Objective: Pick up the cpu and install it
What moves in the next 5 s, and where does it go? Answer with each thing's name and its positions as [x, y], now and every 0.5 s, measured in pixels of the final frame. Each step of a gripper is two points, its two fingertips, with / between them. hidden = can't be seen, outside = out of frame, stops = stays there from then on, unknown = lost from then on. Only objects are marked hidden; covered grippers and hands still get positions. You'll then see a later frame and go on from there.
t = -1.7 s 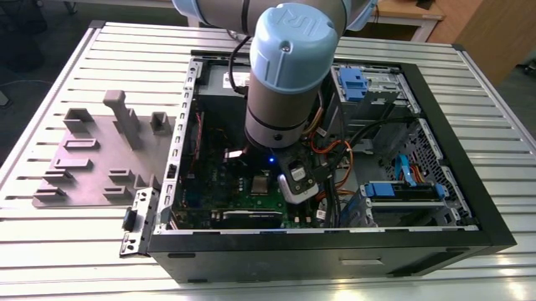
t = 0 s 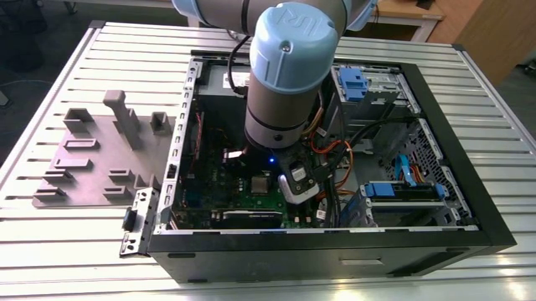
gripper: [274, 186]/[254, 186] [274, 183]/[254, 183] [271, 183]/[258, 182] [266, 183]/[262, 182] stops

